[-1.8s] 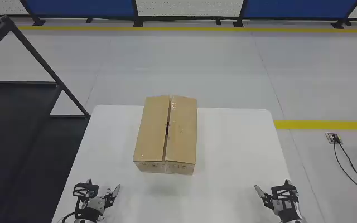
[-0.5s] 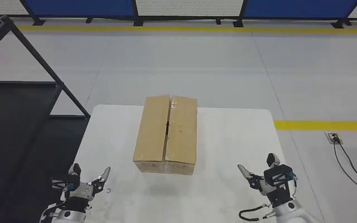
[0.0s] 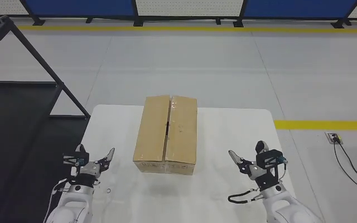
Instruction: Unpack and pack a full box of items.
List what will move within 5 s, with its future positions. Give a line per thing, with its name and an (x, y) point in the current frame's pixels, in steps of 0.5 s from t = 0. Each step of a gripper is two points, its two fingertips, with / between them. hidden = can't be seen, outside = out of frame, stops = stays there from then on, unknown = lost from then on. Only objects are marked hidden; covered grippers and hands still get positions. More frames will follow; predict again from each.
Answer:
brown cardboard box: (167, 135) (167, 135) (172, 137) (180, 138) (188, 139) (189, 139) (189, 139) (189, 139) (190, 140) (192, 144) (192, 148)
clear packing tape strip: hidden hidden hidden hidden hidden hidden hidden hidden hidden (168, 108) (161, 113)
robot's left gripper: (78, 146)/(116, 149) (91, 143)/(125, 148) (115, 145)/(145, 158) (137, 150)/(165, 171) (165, 155)/(187, 183) (142, 144)/(167, 166) (121, 128)/(151, 139) (111, 104)/(140, 110) (130, 106)/(154, 119) (135, 113)/(156, 129) (136, 128)/(157, 146)
robot's right gripper: (227, 153)/(260, 142) (227, 141)/(259, 137) (221, 147)/(251, 139) (217, 158)/(245, 142) (232, 157)/(260, 144) (228, 155)/(253, 140) (230, 154)/(255, 141) (232, 165)/(255, 151) (224, 163)/(240, 155) (228, 149)/(237, 146) (227, 141)/(235, 139)

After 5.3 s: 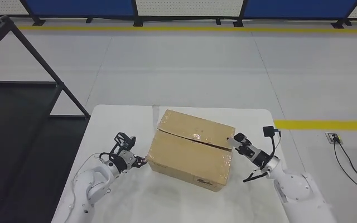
brown cardboard box: (191, 150) (188, 150) (182, 150) stops
clear packing tape strip: (156, 117) (154, 117) (150, 117) (147, 117) (148, 117) (148, 117) (149, 116) (149, 115) (138, 119) (127, 125) (108, 134)
robot's left gripper: (133, 137)/(154, 157) (104, 130)/(132, 138) (112, 135)/(139, 145) (121, 145)/(146, 162) (99, 133)/(131, 139) (98, 126)/(130, 134) (119, 112)/(145, 127) (125, 105)/(150, 120) (108, 107)/(140, 113) (81, 121)/(117, 117) (52, 144)/(91, 132)
robot's right gripper: (227, 139)/(235, 137) (230, 145)/(238, 142) (212, 143)/(221, 138) (218, 134)/(226, 130) (232, 135)/(240, 129) (232, 137)/(241, 129) (236, 140)/(245, 134) (239, 144)/(248, 138) (236, 143)/(244, 136) (231, 139)/(240, 132) (226, 135)/(236, 126)

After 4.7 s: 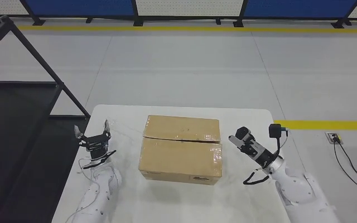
brown cardboard box: (181, 150) (181, 150) (181, 150) (181, 150) (181, 150) (181, 150) (180, 155) (180, 159) stops
clear packing tape strip: (123, 128) (98, 138) (121, 132) stops
robot's left gripper: (71, 128)/(108, 120) (42, 154)/(82, 141) (7, 175)/(54, 156) (52, 149)/(96, 143) (66, 143)/(108, 141) (84, 135)/(123, 141) (114, 145)/(144, 170) (119, 154)/(143, 185) (119, 152)/(143, 182) (122, 151)/(145, 181) (121, 150)/(145, 179)
robot's right gripper: (229, 138)/(238, 130) (222, 134)/(233, 124) (217, 133)/(228, 122) (219, 147)/(226, 130) (220, 149)/(225, 136) (222, 167)/(213, 146) (219, 221)/(209, 183) (230, 185)/(217, 161) (224, 155)/(217, 150) (223, 142)/(216, 148) (222, 124)/(213, 135)

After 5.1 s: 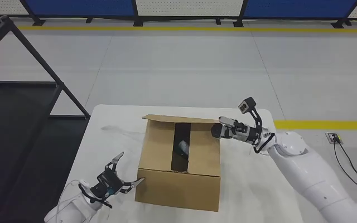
clear packing tape strip: (121, 132) (121, 132) (121, 132) (121, 132) (121, 132) (122, 134) (122, 136) (120, 136) (120, 135) (106, 135) (112, 145)
robot's left gripper: (121, 149)/(144, 179) (120, 150)/(145, 180) (123, 152)/(147, 183) (97, 144)/(129, 164) (109, 138)/(138, 154) (119, 143)/(146, 164) (106, 142)/(136, 155) (104, 135)/(134, 144) (91, 134)/(123, 139) (70, 140)/(106, 136) (79, 154)/(113, 154)
robot's right gripper: (221, 118)/(212, 129) (202, 94)/(206, 106) (198, 97)/(206, 112) (190, 110)/(192, 121) (186, 118)/(189, 130) (175, 128)/(185, 140) (168, 135)/(178, 147) (163, 134)/(170, 145) (159, 134)/(164, 144) stops

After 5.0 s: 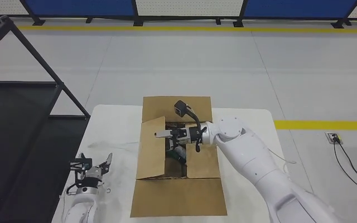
clear packing tape strip: (112, 145) (118, 147) (107, 146) (104, 150) (110, 147) (108, 147) (108, 147) (108, 148) (108, 148) (107, 151) (107, 152)
robot's left gripper: (79, 154)/(113, 154) (92, 140)/(125, 144) (62, 151)/(98, 145) (32, 174)/(69, 158) (23, 175)/(59, 155) (67, 150)/(109, 155) (67, 154)/(108, 161) (38, 161)/(79, 155) (68, 161)/(105, 170) (79, 160)/(115, 168) (79, 161)/(115, 169)
robot's right gripper: (157, 133)/(162, 143) (156, 135)/(162, 145) (155, 137)/(161, 146) (152, 139)/(159, 148) (140, 139)/(148, 147) (126, 142)/(133, 149) (122, 144)/(131, 150) (114, 136)/(122, 147) (101, 141)/(118, 151) (100, 140)/(116, 149) (125, 118)/(129, 120)

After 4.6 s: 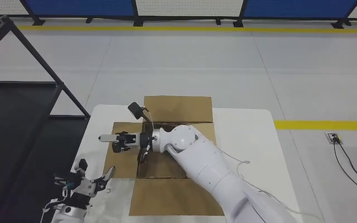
robot's left gripper: (80, 160)/(115, 168) (80, 161)/(115, 169) (80, 160)/(116, 168) (71, 155)/(113, 165) (68, 139)/(113, 155) (116, 129)/(152, 150) (153, 137)/(178, 148) (172, 147)/(193, 148) (187, 153)/(207, 147) (199, 143)/(220, 142) (217, 137)/(240, 135)
robot's right gripper: (101, 137)/(115, 144) (130, 118)/(132, 120) (145, 121)/(144, 124) (152, 125)/(148, 127) (162, 126)/(161, 127) (191, 126)/(185, 127) (225, 128)/(206, 126) (246, 144)/(224, 139) (264, 148)/(234, 143) (274, 170)/(238, 156) (268, 175)/(236, 162)

